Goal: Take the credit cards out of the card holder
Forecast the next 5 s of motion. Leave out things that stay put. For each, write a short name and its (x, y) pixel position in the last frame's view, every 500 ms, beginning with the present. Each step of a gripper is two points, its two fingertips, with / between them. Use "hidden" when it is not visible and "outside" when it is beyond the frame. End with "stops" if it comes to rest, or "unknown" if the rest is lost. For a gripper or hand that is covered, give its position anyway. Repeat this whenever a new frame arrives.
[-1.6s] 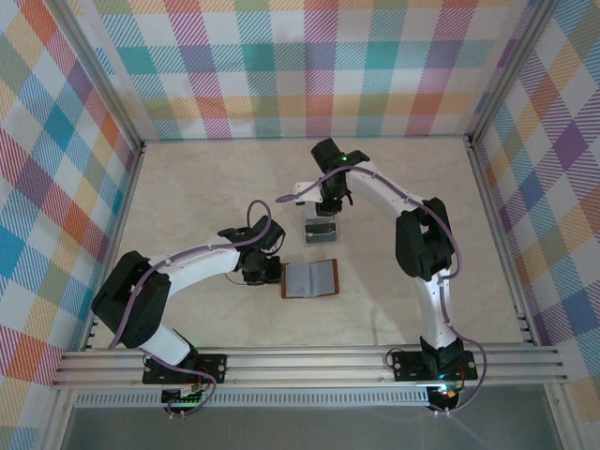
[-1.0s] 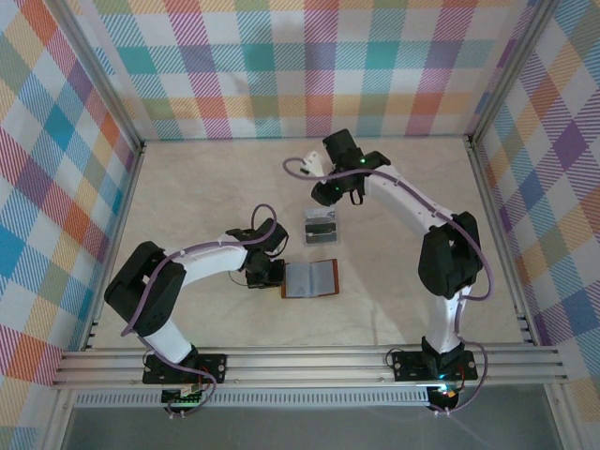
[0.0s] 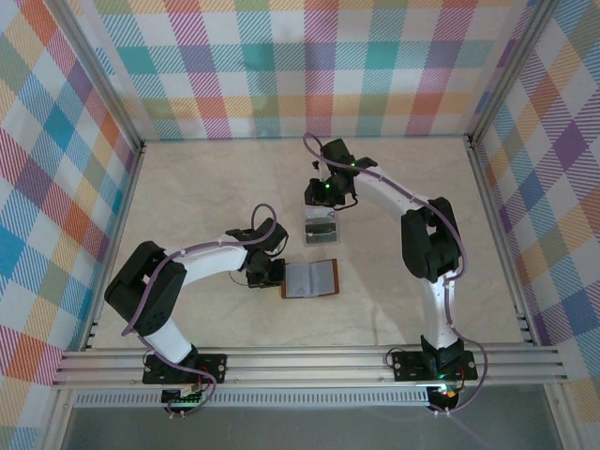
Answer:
robot's right gripper: (310, 200)/(316, 200) (311, 205)/(316, 205) (312, 200)/(317, 201) (311, 247)/(316, 247) (297, 274)/(301, 274) (297, 278)/(300, 278) (303, 280)/(307, 280) (313, 280)/(320, 280) (317, 277)/(327, 276) (315, 275)/(326, 274) (298, 275)/(302, 275)

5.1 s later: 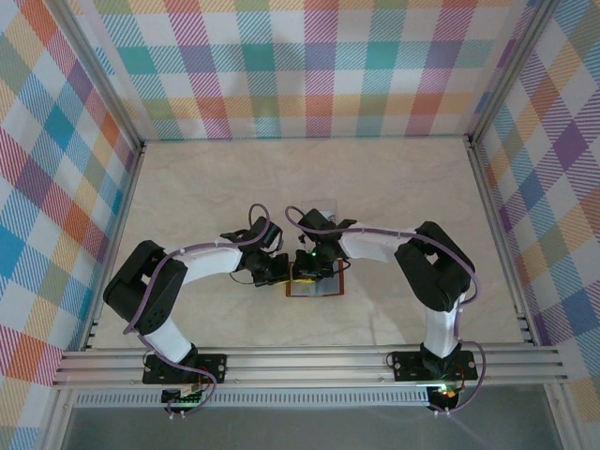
robot's right gripper: (298, 276)/(302, 277) (298, 275)/(309, 274) (309, 273)/(323, 271) (319, 273)/(333, 269) (326, 273)/(340, 269) (329, 273)/(343, 269) (311, 272)/(320, 271) (307, 273)/(315, 273) (310, 272)/(318, 272) (310, 274)/(318, 274) (306, 274)/(314, 275)

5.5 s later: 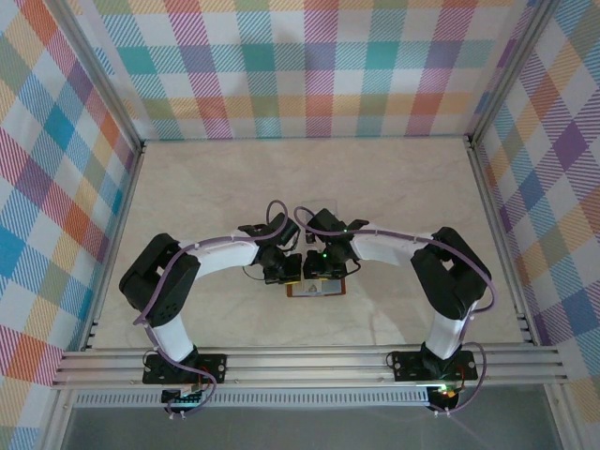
white illustrated credit card: (308, 278) (310, 278) (310, 278) (310, 278) (310, 278) (314, 277) (323, 269) (321, 254) hidden hidden (321, 215)
robot's left gripper: (300, 283)/(300, 283) (300, 282)/(300, 282) (307, 279)/(307, 279) (306, 281)/(306, 281) (306, 281)/(306, 281) (307, 281)/(307, 281) (304, 281)/(304, 281) (293, 278)/(295, 279) (281, 281)/(286, 283) (277, 277)/(283, 279) (274, 277)/(280, 279)
robot's right gripper: (311, 273)/(320, 273) (311, 267)/(319, 267) (319, 273)/(325, 273) (318, 274)/(324, 274) (317, 276)/(320, 277) (321, 272)/(323, 273) (329, 265)/(330, 265) (325, 247)/(325, 247) (328, 233)/(328, 232) (326, 211)/(326, 210) (324, 204)/(324, 203)

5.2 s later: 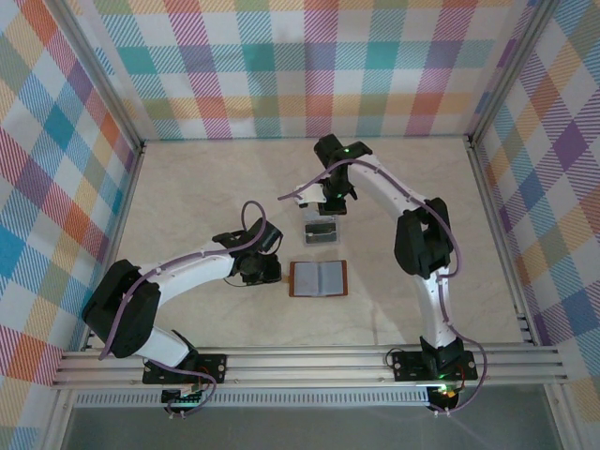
robot's left gripper: (273, 278)/(279, 280) (273, 278)/(279, 280) (273, 279)/(278, 281) (273, 279)/(278, 280) (278, 278)/(281, 279) (286, 273)/(289, 274) (288, 266)/(291, 267) (297, 271)/(300, 272) (294, 278)/(296, 279) (289, 283)/(292, 284) (297, 281)/(298, 281)
robot's right gripper: (326, 209)/(326, 209) (327, 214)/(327, 213) (328, 218)/(327, 214) (327, 213)/(326, 207) (330, 209)/(332, 197) (330, 215)/(338, 208) (332, 237)/(341, 236) (333, 236)/(342, 235) (331, 241)/(339, 241) (313, 260)/(318, 261) (311, 264)/(314, 265)

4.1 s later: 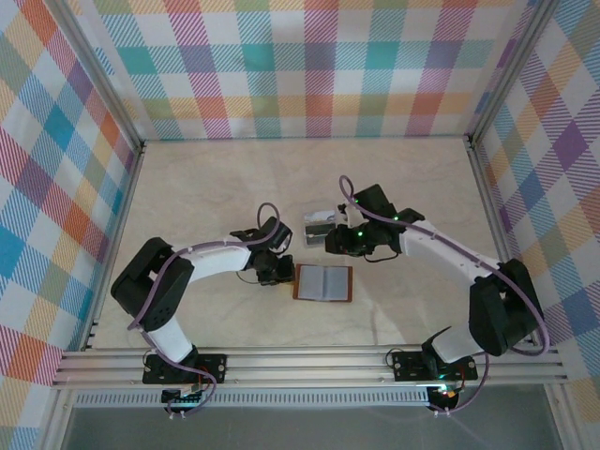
robot's right gripper: (328, 245)/(335, 245) (311, 261)/(316, 262) (308, 267)/(312, 268) (304, 276)/(308, 277) (301, 280)/(304, 281) (302, 281)/(308, 282) (307, 279)/(318, 278) (321, 276)/(334, 275) (330, 274)/(343, 272) (340, 276)/(353, 273) (336, 271)/(348, 268)

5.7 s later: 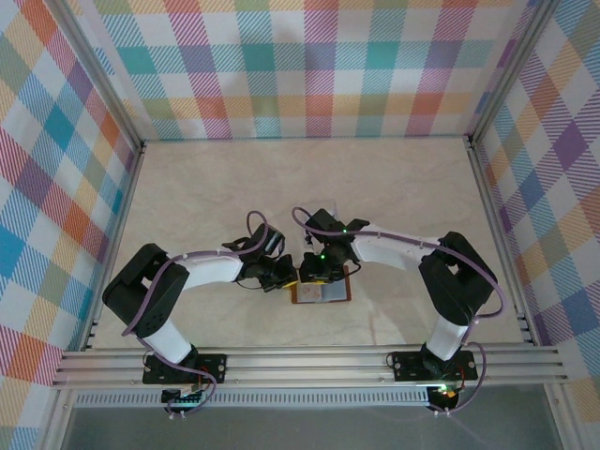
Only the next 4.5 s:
robot's right gripper: (307, 277)/(314, 277) (314, 276)/(321, 277) (313, 276)/(321, 277) (315, 277)/(322, 277) (315, 278)/(322, 279) (313, 281)/(320, 281) (316, 280)/(324, 280) (318, 275)/(326, 275) (323, 277)/(329, 276) (322, 280)/(330, 280)

